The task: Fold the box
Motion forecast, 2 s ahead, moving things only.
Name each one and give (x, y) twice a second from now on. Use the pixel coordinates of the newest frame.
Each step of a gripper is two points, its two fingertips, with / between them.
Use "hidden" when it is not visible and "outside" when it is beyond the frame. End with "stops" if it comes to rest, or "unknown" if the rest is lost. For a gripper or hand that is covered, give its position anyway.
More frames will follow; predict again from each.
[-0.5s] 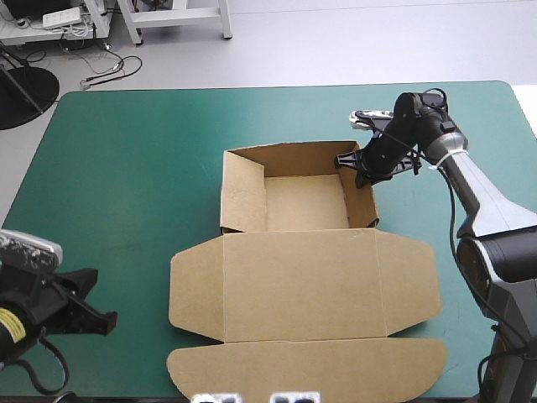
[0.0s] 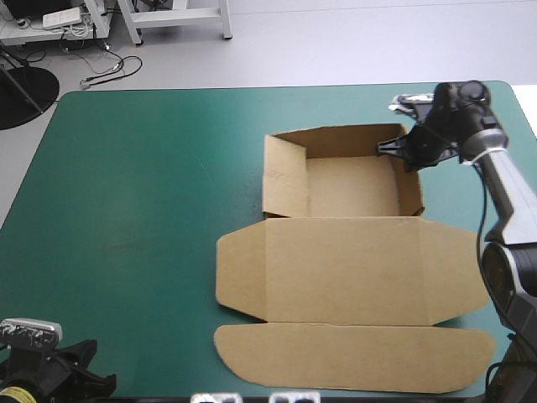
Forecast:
brown cardboard box: (350, 265) (434, 246) (439, 245) stops
left gripper: (96, 343)/(115, 379) (87, 343)/(108, 379) (83, 339)/(106, 380) (82, 332)/(106, 378) (84, 329)/(108, 377)
right gripper: (378, 150)/(379, 145) (501, 146)/(503, 141) (500, 131)/(521, 127) (452, 247)/(478, 230) (426, 319)/(451, 291)

